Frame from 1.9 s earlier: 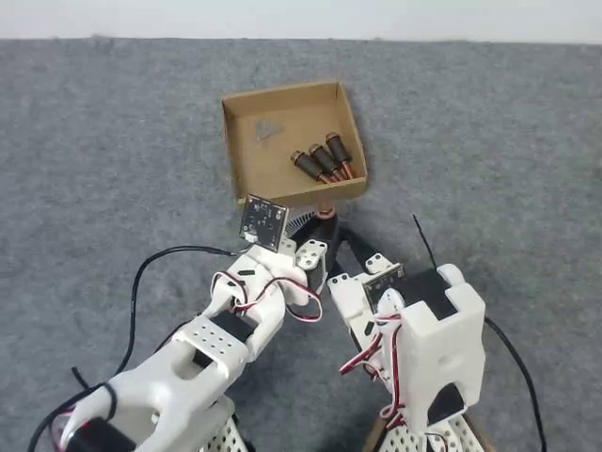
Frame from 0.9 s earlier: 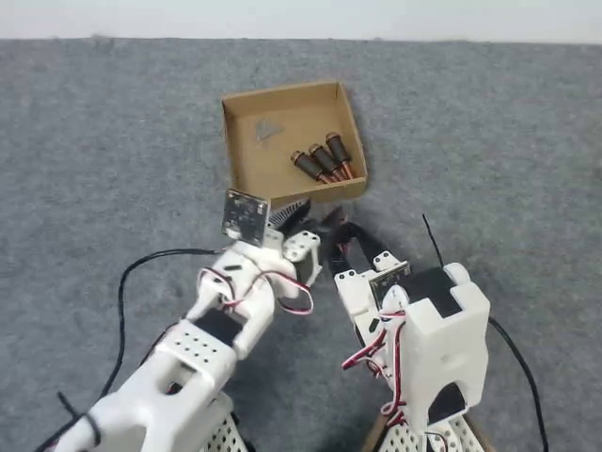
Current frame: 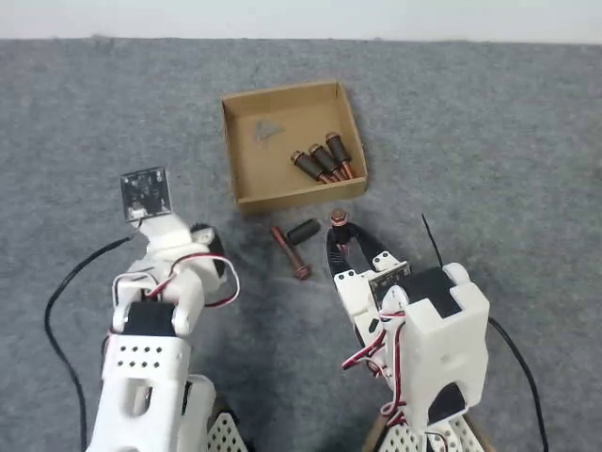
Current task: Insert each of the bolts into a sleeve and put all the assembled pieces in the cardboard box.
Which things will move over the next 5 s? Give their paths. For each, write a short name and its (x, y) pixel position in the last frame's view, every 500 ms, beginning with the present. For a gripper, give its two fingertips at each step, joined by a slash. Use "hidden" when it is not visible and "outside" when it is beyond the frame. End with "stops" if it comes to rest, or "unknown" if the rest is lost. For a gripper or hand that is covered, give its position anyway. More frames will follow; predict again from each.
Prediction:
copper bolt: (341, 232) (342, 232) (356, 221) (351, 204) (345, 181) (339, 158) (335, 154) (332, 154) (330, 157) (330, 157) hidden
black sleeve: (341, 233) (342, 233) (356, 221) (351, 202) (344, 179) (338, 155) hidden hidden hidden hidden hidden
assembled bolt and sleeve: (311, 169) (311, 169) (311, 169) (311, 169) (311, 169) (311, 169) (311, 169) (311, 169) (310, 171) (303, 179) (302, 180)
left gripper: (193, 229)/(209, 228) (179, 252)/(193, 252) (182, 262)/(196, 261) (182, 264)/(196, 263) (183, 276)/(197, 276) (185, 289)/(198, 289) stops
right gripper: (332, 235)/(351, 228) (332, 234)/(352, 228) (345, 221)/(365, 217) (340, 203)/(361, 198) (336, 184)/(356, 178) (331, 164)/(350, 157) (327, 156)/(345, 150) (323, 155)/(341, 148) (316, 157)/(338, 149) (318, 148)/(346, 139) (324, 165)/(352, 155)

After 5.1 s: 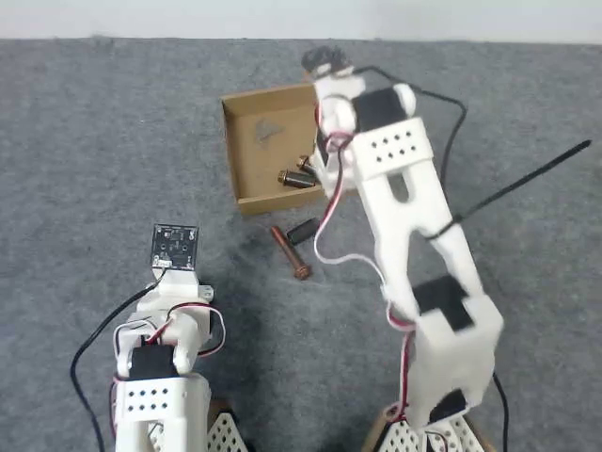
left gripper: (185, 289)/(198, 289) (185, 289)/(198, 289) (185, 289)/(198, 289) (185, 289)/(198, 289) (185, 289)/(198, 289) (184, 282)/(198, 282) (184, 282)/(198, 282) (181, 275)/(194, 275) stops
right gripper: (325, 169)/(353, 159) (341, 250)/(365, 234) (352, 265)/(363, 238) (331, 266)/(334, 236) (309, 253)/(306, 224) (306, 243)/(300, 218) (307, 239)/(300, 223) (307, 223)/(301, 207) (337, 192)/(344, 179) (388, 190)/(404, 183) (435, 235)/(453, 232)

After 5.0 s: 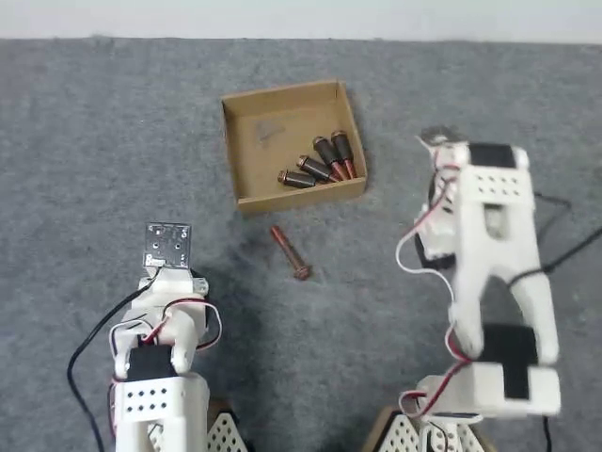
copper bolt: (291, 253) (291, 253) (291, 253) (291, 253) (291, 253) (291, 253) (291, 253) (291, 253) (287, 255) (277, 260) (271, 269)
left gripper: (181, 274)/(194, 274) (181, 274)/(194, 274) (181, 274)/(194, 274) (185, 252)/(199, 254) (214, 247)/(230, 252) (242, 242)/(261, 250) (270, 236)/(292, 249) (268, 244)/(294, 247) (265, 247)/(291, 242) (271, 242)/(286, 241) (278, 248)/(290, 256)
right gripper: (435, 235)/(453, 232) (434, 278)/(451, 274) (434, 292)/(451, 288) stops

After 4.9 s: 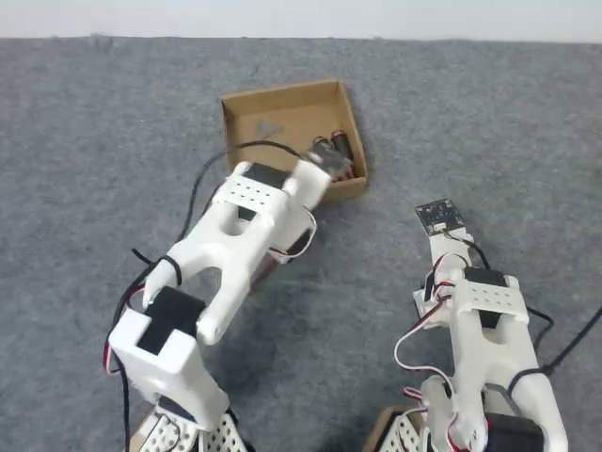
copper bolt: (268, 266) (282, 277) hidden (297, 286) (296, 284) (291, 268) (286, 252) (286, 250) (288, 247) (294, 234) (294, 235)
left gripper: (276, 245)/(288, 253) (287, 258)/(298, 269) (288, 277)/(300, 287) (277, 289)/(291, 299) (271, 285)/(284, 296) (262, 265)/(278, 269) (255, 246)/(275, 242) (255, 246)/(280, 237) (262, 248)/(287, 234) (270, 235)/(294, 220) (272, 229)/(297, 210)

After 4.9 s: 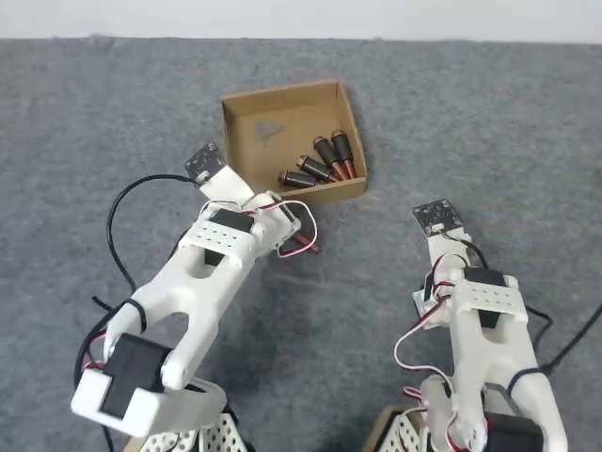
copper bolt: (294, 234) (294, 236) (293, 230) (290, 236) (290, 237) (291, 238) (277, 243) (262, 248) (261, 248) (258, 250) (256, 253)
left gripper: (273, 228)/(297, 208) (271, 233)/(294, 218) (268, 227)/(288, 215) (263, 227)/(283, 216) (266, 231)/(287, 220) (267, 233)/(287, 221) (257, 232)/(275, 223) (246, 231)/(263, 224) (246, 231)/(261, 225) (244, 231)/(259, 226) (243, 234)/(259, 229)
right gripper: (435, 296)/(453, 292) (435, 296)/(453, 292) (435, 296)/(453, 292) (435, 296)/(453, 292) (435, 296)/(453, 292) (435, 296)/(453, 292) (435, 296)/(453, 292) (435, 296)/(453, 292) (435, 296)/(453, 292) (436, 286)/(454, 282) (439, 237)/(458, 235)

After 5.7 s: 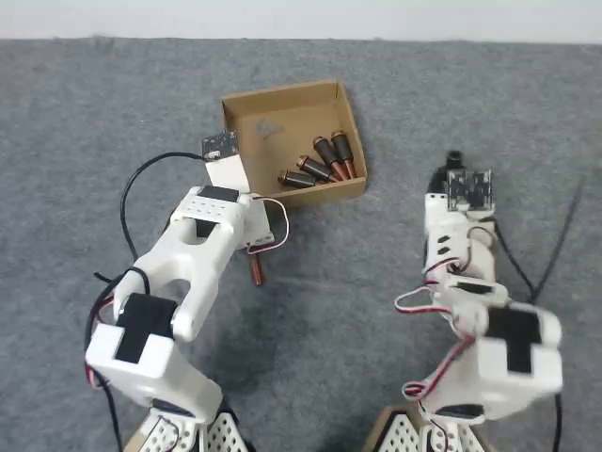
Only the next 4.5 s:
copper bolt: (253, 256) (254, 255) (254, 255) (255, 253) (256, 229) (259, 194) (277, 171) (294, 149) (295, 161) (299, 161)
black sleeve: (453, 165) (412, 167) (385, 195) (378, 213) (375, 214) (370, 216) (359, 221) (349, 226) (324, 236) (323, 237)
left gripper: (242, 237)/(258, 234) (242, 237)/(258, 234) (243, 236)/(259, 234) (244, 235)/(260, 232) (245, 213)/(261, 210) (248, 181)/(264, 177) (266, 161)/(283, 160) (283, 141)/(301, 142) (285, 153)/(303, 155) (289, 153)/(306, 155)
right gripper: (442, 169)/(463, 169) (400, 169)/(421, 171) (373, 197)/(394, 199) (366, 216)/(388, 217) (363, 217)/(385, 217) (358, 219)/(380, 218) (348, 225)/(370, 222) (339, 230)/(360, 226) (315, 240)/(335, 235) (313, 241)/(333, 235)

